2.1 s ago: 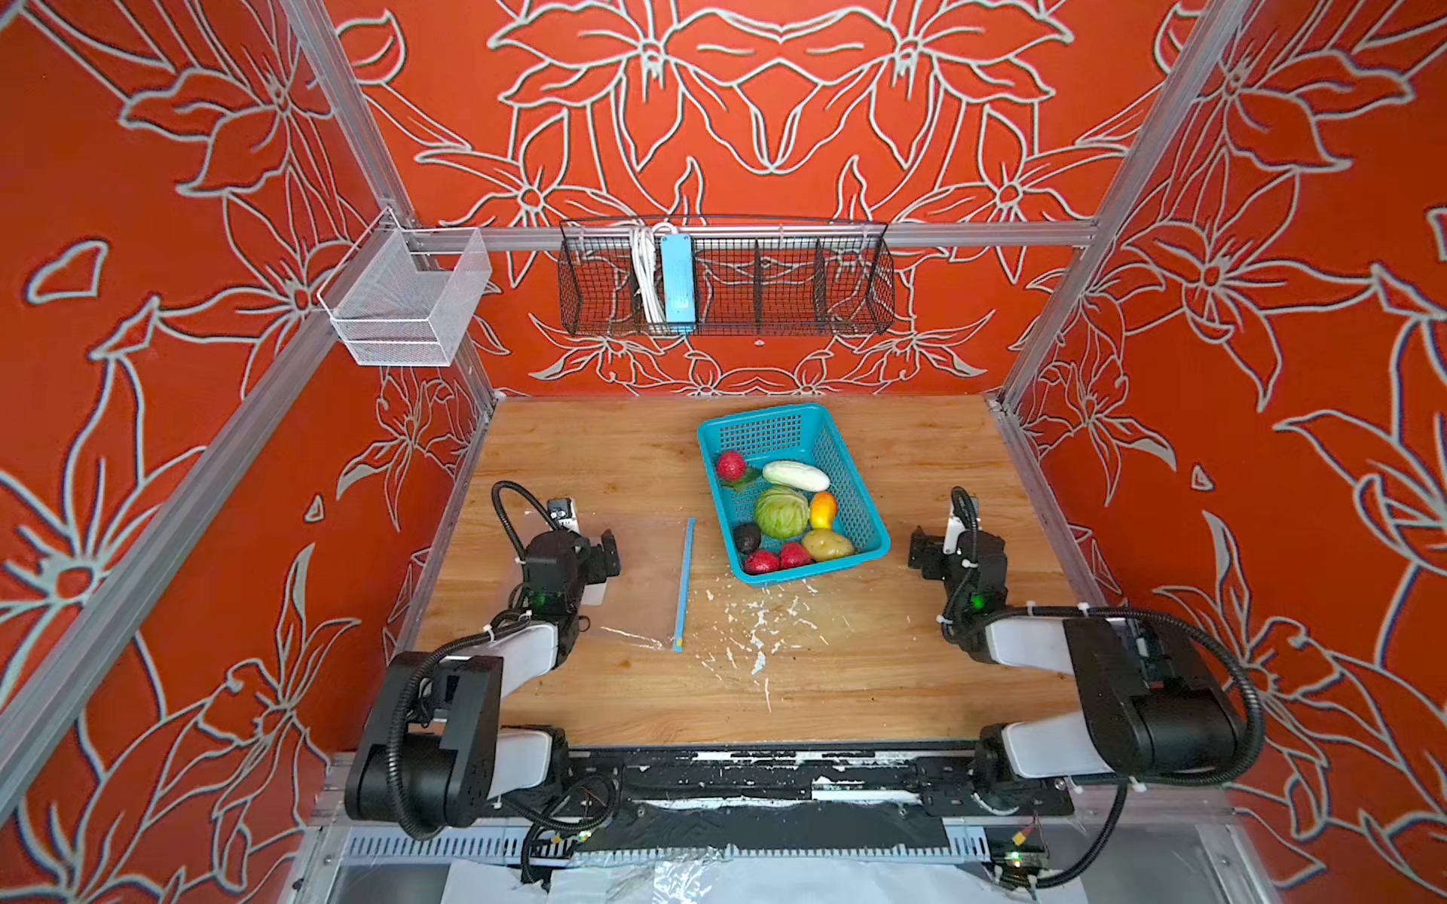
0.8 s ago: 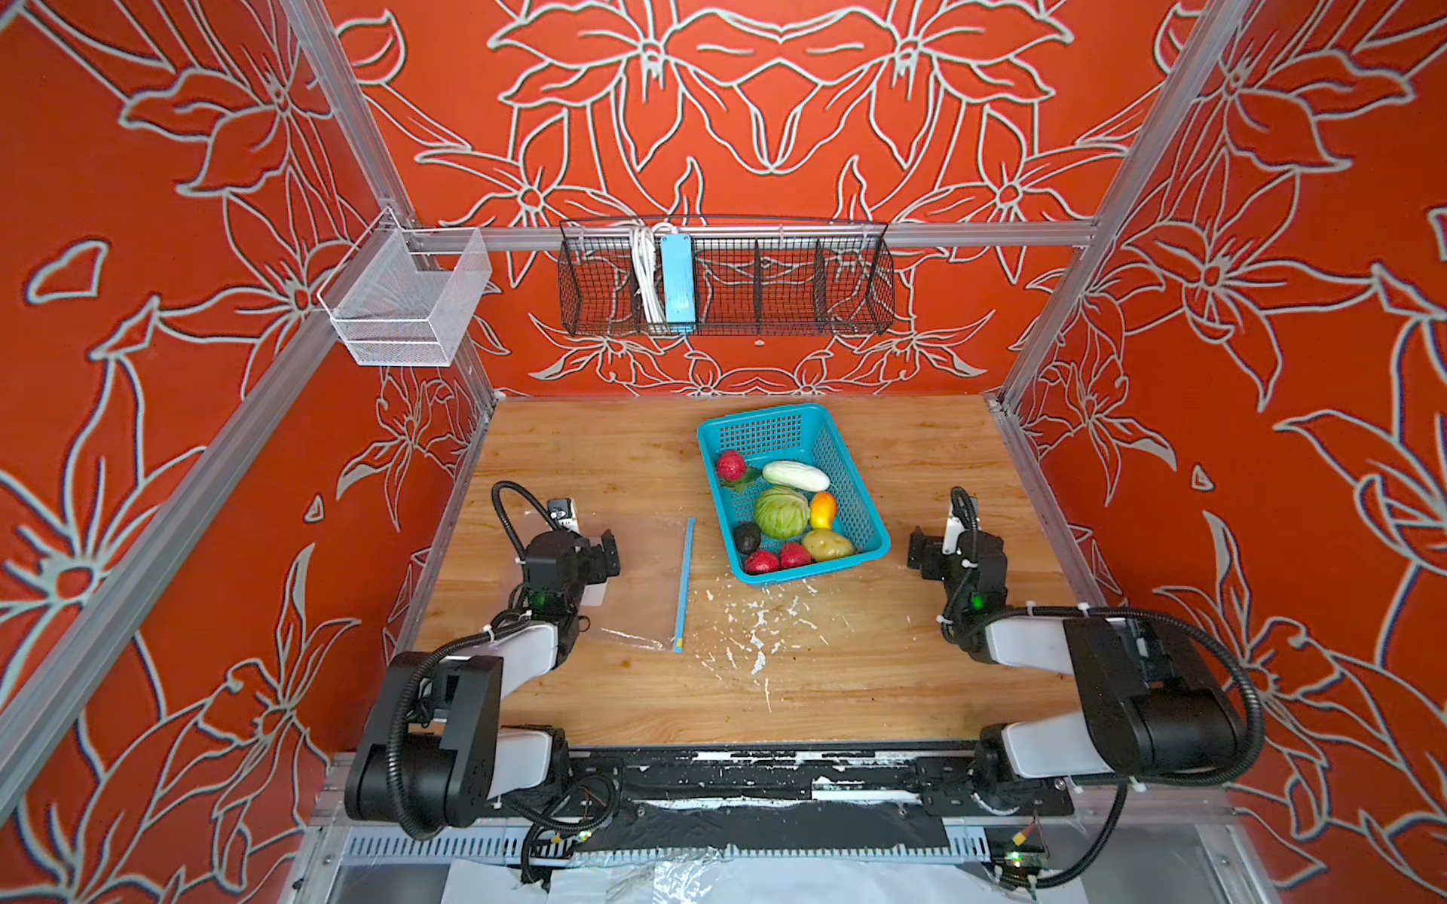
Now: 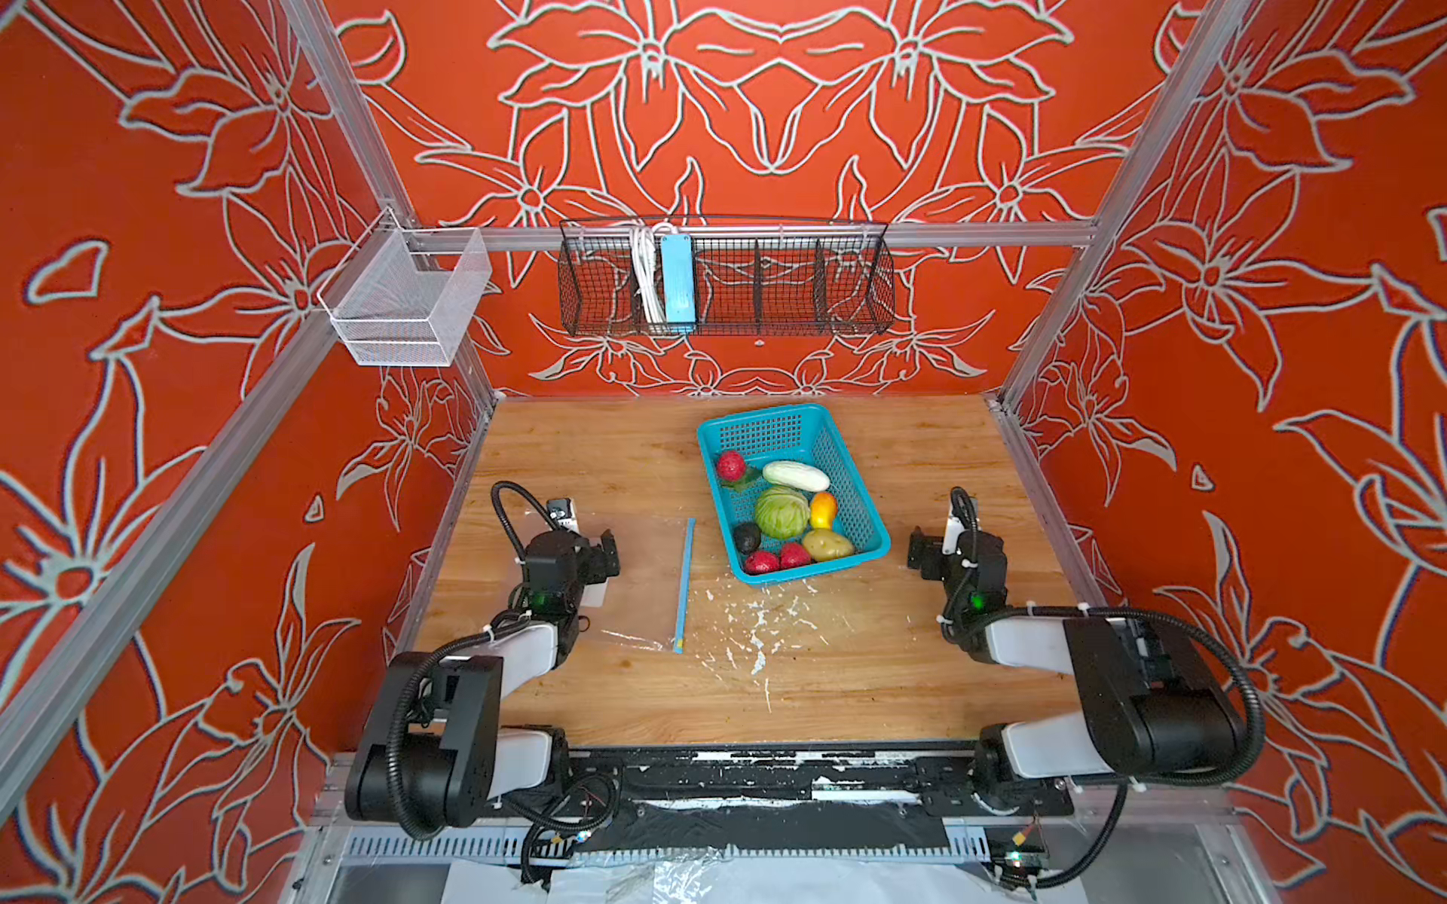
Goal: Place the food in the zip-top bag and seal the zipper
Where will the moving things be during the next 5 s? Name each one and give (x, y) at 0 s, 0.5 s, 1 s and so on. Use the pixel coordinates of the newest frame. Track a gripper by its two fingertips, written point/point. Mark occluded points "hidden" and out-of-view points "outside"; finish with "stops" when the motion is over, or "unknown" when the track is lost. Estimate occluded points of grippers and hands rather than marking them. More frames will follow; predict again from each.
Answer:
left gripper: (595, 540)/(610, 533) (590, 549)/(608, 540) (556, 531)/(568, 504) (576, 549)/(586, 520) (647, 567)/(649, 529) (692, 603)/(692, 570) (686, 607)/(686, 580) (681, 604)/(682, 587) (676, 595)/(678, 587) (676, 578)/(678, 571) (676, 571)/(678, 565)
right gripper: (911, 563)/(918, 531) (916, 558)/(922, 524) (925, 522)/(932, 486) (920, 499)/(929, 463) (861, 508)/(859, 470) (839, 518)/(832, 479) (839, 522)/(832, 483) (838, 525)/(831, 487) (835, 526)/(829, 487) (829, 523)/(826, 484) (800, 508)/(801, 470)

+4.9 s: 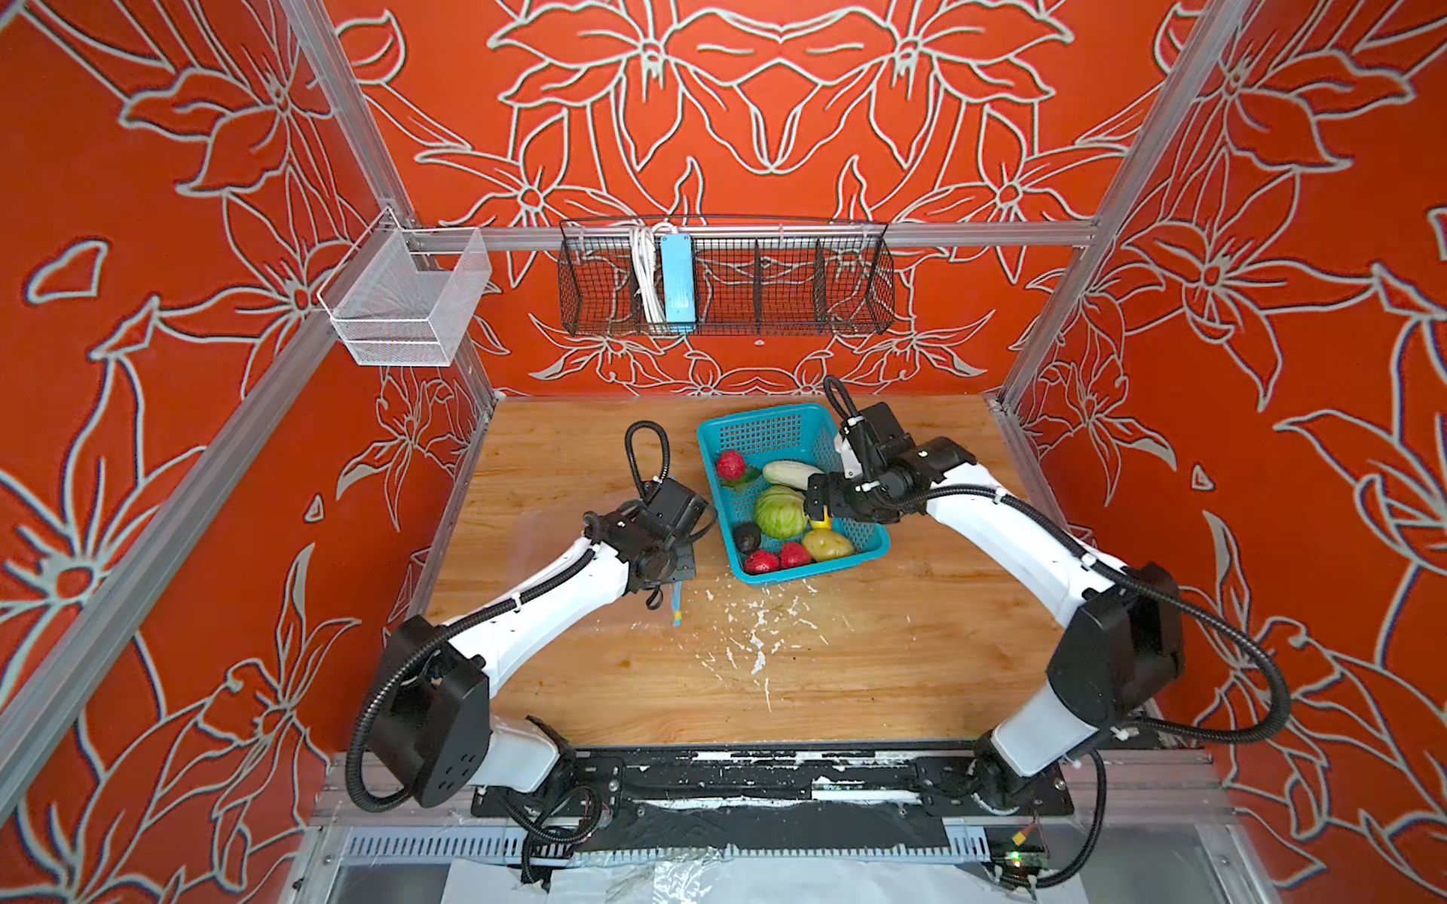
clear zip-top bag with blue zipper: (595, 565) (597, 560) (601, 558) (604, 557) (607, 555) (610, 554) (611, 554) (613, 553) stops
red apple-like fruit: (730, 466) (730, 466) (730, 466) (730, 467) (730, 469) (730, 470) (731, 466) (737, 457) (748, 448) (758, 438) (764, 420)
right gripper: (809, 515)/(809, 477) (764, 477)/(769, 441) (730, 470)/(735, 434) (729, 473)/(733, 439) (727, 476)/(732, 444) (726, 479)/(730, 450) (726, 475)/(733, 450) (731, 466)/(740, 441) (744, 460)/(753, 432) (757, 453)/(764, 424) (764, 436)/(773, 409)

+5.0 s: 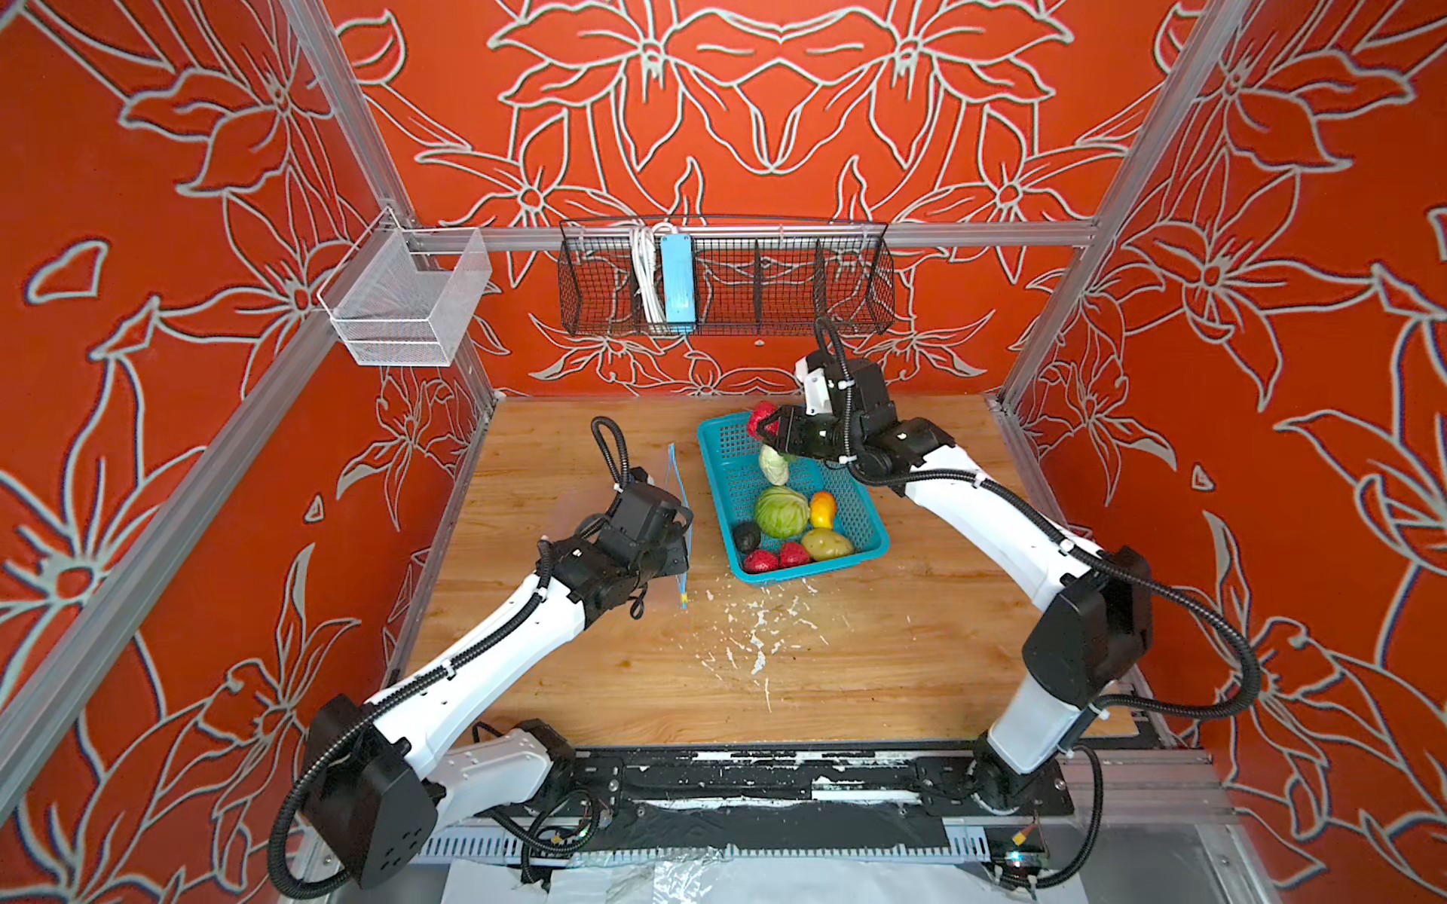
red apple-like fruit: (764, 420) (782, 479) (800, 513) (809, 520) (807, 514) (790, 494) (749, 501) (712, 514) (702, 519) stops
white radish: (773, 463) hidden (814, 484) (805, 479) (805, 479) (805, 479) hidden hidden hidden hidden hidden
right gripper: (764, 436)/(773, 409) (782, 495)/(791, 468) (800, 529)/(807, 499) (805, 533)/(809, 504) (804, 528)/(809, 499) (790, 510)/(799, 483) (751, 517)/(760, 490) (714, 527)/(723, 502) (700, 532)/(709, 505) stops

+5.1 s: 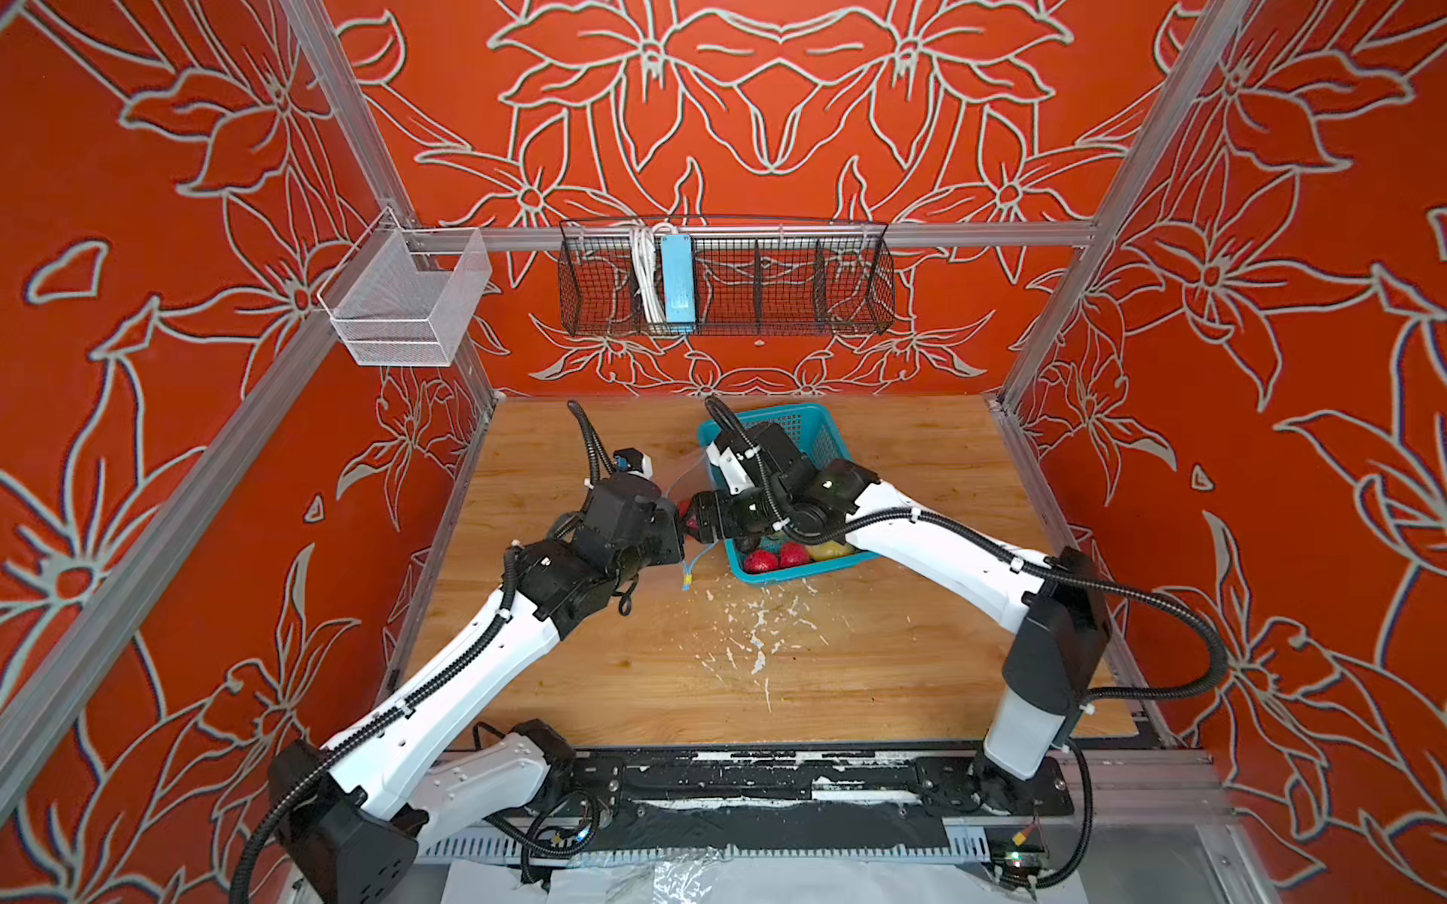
left gripper: (678, 547)/(681, 540) (676, 545)/(678, 538) (670, 540)/(672, 534) (662, 536)/(664, 530) (659, 540)/(661, 533) (661, 538)/(663, 531) (643, 538)/(646, 531) (644, 544)/(647, 537) stops
right gripper: (692, 533)/(699, 502) (694, 527)/(699, 495) (681, 529)/(690, 499) (704, 521)/(715, 497) (712, 507)/(721, 485) (686, 503)/(698, 481) (704, 523)/(716, 500) (714, 507)/(725, 491) (719, 506)/(730, 488) (742, 515)/(752, 489) (766, 524)/(775, 490)

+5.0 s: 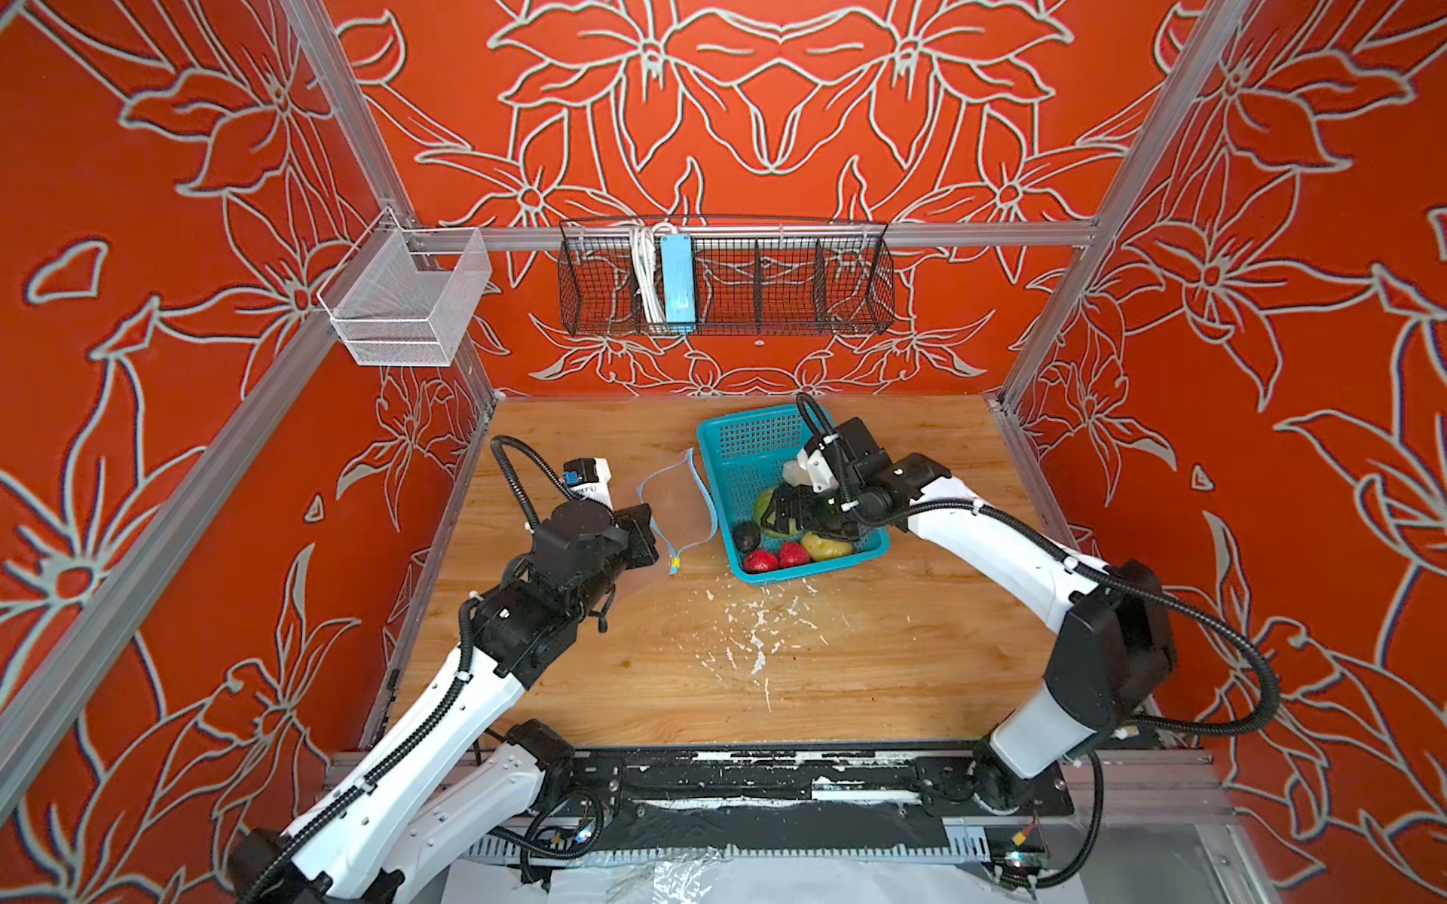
right gripper: (766, 524)/(775, 490) (778, 520)/(787, 487) (773, 515)/(778, 481) (754, 526)/(753, 492) (747, 538)/(745, 504) (746, 545)/(742, 513) (746, 545)/(737, 517) (746, 543)/(737, 514) (745, 540)/(736, 511) (742, 529)/(733, 500) (734, 503)/(725, 476)

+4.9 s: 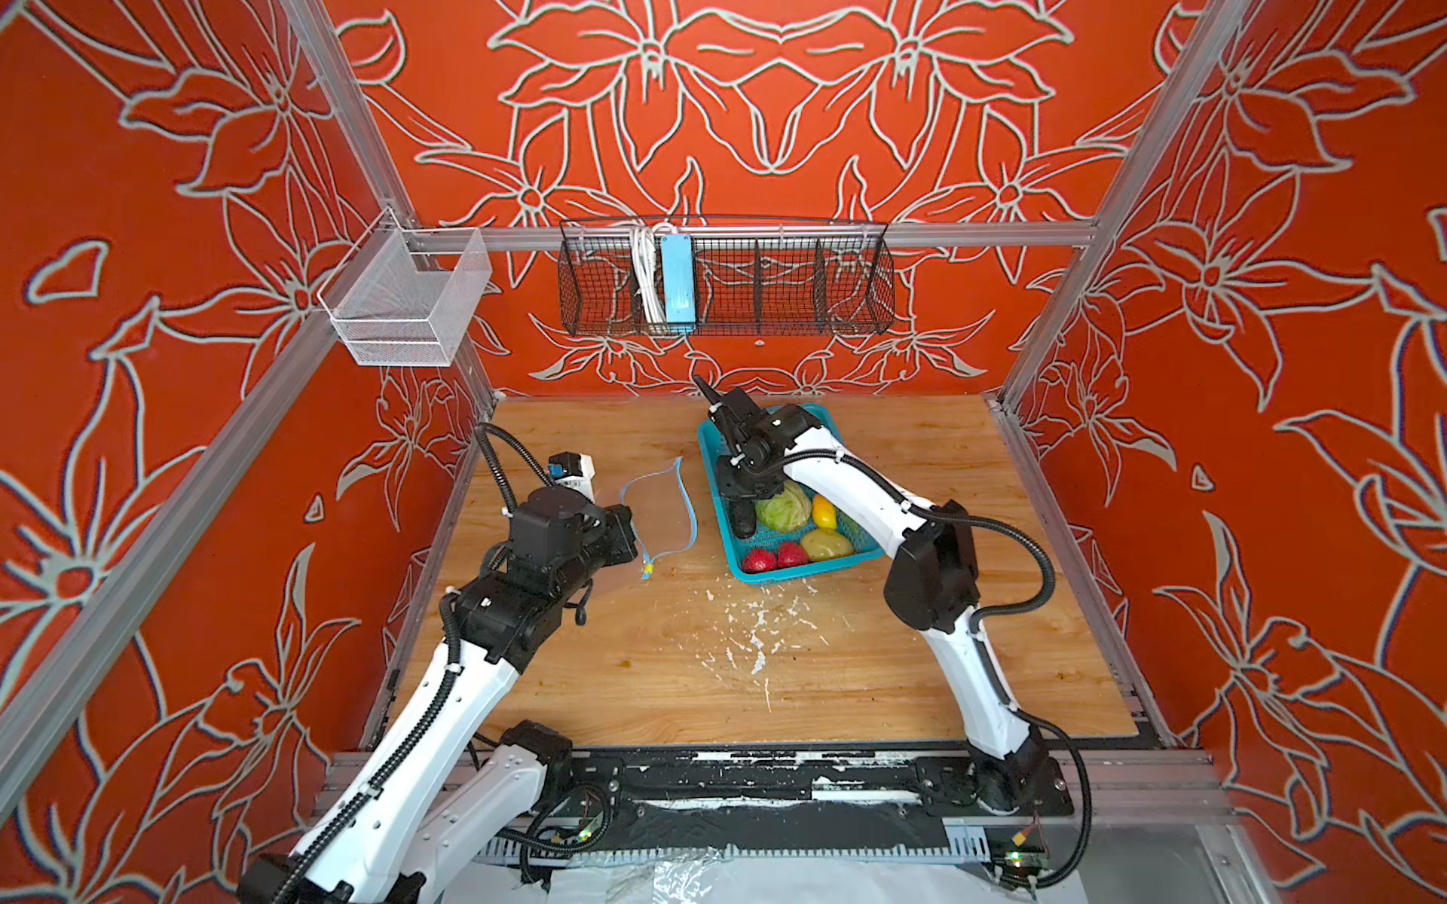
dark avocado: (742, 518) (744, 520) (746, 518) (746, 513) (748, 503) (748, 490) (744, 463) (728, 459) (710, 474) (685, 493) (660, 511)
right gripper: (732, 499)/(723, 472) (742, 527)/(737, 497) (744, 527)/(739, 499) (744, 522)/(740, 495) (744, 511)/(743, 482) (744, 497)/(744, 468) (739, 475)/(744, 443) (724, 472)/(728, 441) (705, 490)/(710, 458) (683, 508)/(685, 475) (660, 527)/(658, 493)

